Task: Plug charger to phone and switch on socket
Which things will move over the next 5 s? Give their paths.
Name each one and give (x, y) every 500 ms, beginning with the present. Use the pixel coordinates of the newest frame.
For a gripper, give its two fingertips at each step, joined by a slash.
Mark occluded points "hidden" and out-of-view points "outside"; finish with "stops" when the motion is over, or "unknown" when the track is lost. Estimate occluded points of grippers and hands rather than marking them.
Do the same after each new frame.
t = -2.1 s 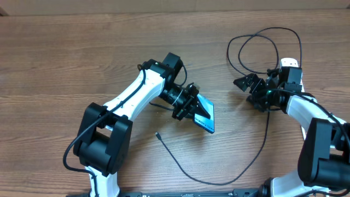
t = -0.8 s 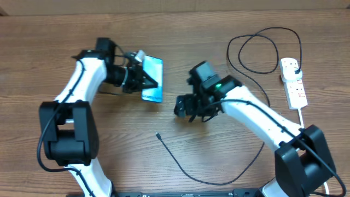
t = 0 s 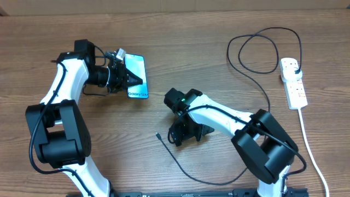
robot's right gripper: (180, 143)/(202, 133) (180, 135)/(193, 128) (172, 131)/(192, 120) (175, 128)/(189, 121) (176, 128)/(188, 121) (177, 130)/(191, 122) (188, 125)/(204, 118) (174, 141)/(187, 130) (165, 157)/(181, 137) (151, 152)/(168, 132) (161, 158)/(178, 140)

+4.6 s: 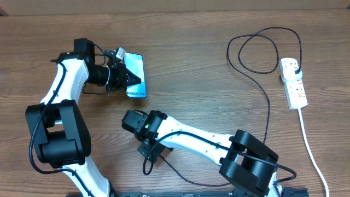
robot's right gripper: (153, 154)/(170, 134) (164, 154)/(183, 137) (196, 119)/(219, 112) (194, 111)/(207, 109) (194, 112)/(198, 111) (191, 110)/(198, 110) (191, 109)/(199, 109) (191, 109)/(200, 108) (196, 113)/(202, 113) (195, 112)/(204, 112) (197, 111)/(201, 111)

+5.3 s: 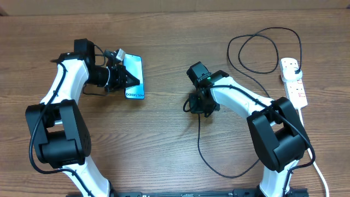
Galaxy smartphone with blue screen: (134, 76) (117, 74) (115, 76) (123, 72) (131, 70) (132, 70) (133, 70) (135, 68) (141, 68) stops
black charger cable: (251, 90) (251, 90) (249, 89) (246, 88) (243, 87) stops
robot's left gripper: (138, 82)/(138, 82) (122, 75)/(122, 75) (122, 79)/(122, 79) (134, 76)/(134, 76) (138, 74)/(138, 74) (139, 73)/(139, 73) (139, 73)/(139, 72) (142, 72)/(142, 71) (147, 72)/(147, 72) stops
robot's right gripper: (198, 110)/(198, 110) (197, 110)/(197, 110) (186, 111)/(186, 111) (166, 108)/(166, 108) (151, 107)/(151, 107) (149, 103)/(149, 103) (148, 104)/(148, 104) (148, 102)/(148, 102) (148, 101)/(148, 101) stops

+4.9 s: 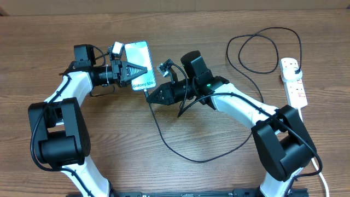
Galaxy smartphone with blue screen: (140, 66) (139, 65) (139, 65) (138, 64) (141, 62) (151, 68) (153, 75) (164, 80) (166, 80) (166, 82) (168, 93)
robot's left gripper: (147, 70)/(147, 70) (147, 70)/(147, 70) (146, 69)/(146, 69) (146, 69)/(146, 69) (149, 68)/(149, 68) (158, 74)/(158, 74) (159, 79)/(159, 79) (171, 86)/(171, 85) (171, 86)/(171, 86) (171, 86)/(170, 84) (143, 76)/(147, 73)
robot's right gripper: (150, 99)/(150, 99) (149, 98)/(149, 98) (148, 97)/(148, 97) (147, 95)/(147, 95) (148, 95)/(148, 95) (147, 84)/(154, 84) (166, 69)/(173, 72) (174, 69)/(175, 70) (174, 75)/(174, 75) (173, 75)/(173, 75) (179, 88)/(179, 88)

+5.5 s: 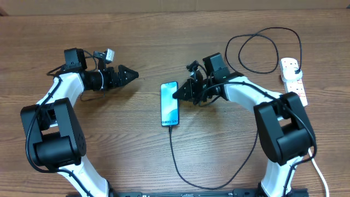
Galaxy smartphone with blue screen: (170, 104) (170, 106) (171, 108) (172, 108) (172, 108) (174, 106) (174, 105) (177, 103) (180, 100) (185, 99) (185, 100)
robot's right gripper: (175, 97)/(175, 97) (175, 100)/(175, 100) (177, 101)/(180, 102) (176, 101)/(180, 102) (174, 100)/(180, 101) (168, 96)/(183, 99) (167, 95)/(183, 98) (167, 94)/(183, 98) (171, 88)/(189, 94) (174, 90)/(196, 95) (180, 93)/(202, 96)

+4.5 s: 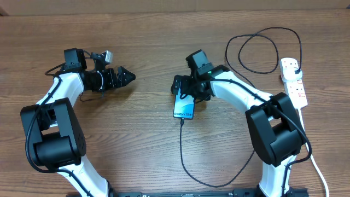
Galaxy smartphone with blue screen: (185, 99) (186, 100) (193, 98) (194, 98) (194, 98) (188, 97) (186, 97) stops
robot's right gripper: (175, 91)/(196, 95) (180, 94)/(203, 96) (192, 93)/(215, 98) (201, 91)/(224, 98) (211, 95)/(234, 101) (199, 100)/(222, 106) (194, 99)/(217, 105) (194, 95)/(217, 101) (205, 98)/(228, 104) (195, 104)/(218, 107) (196, 101)/(220, 101)

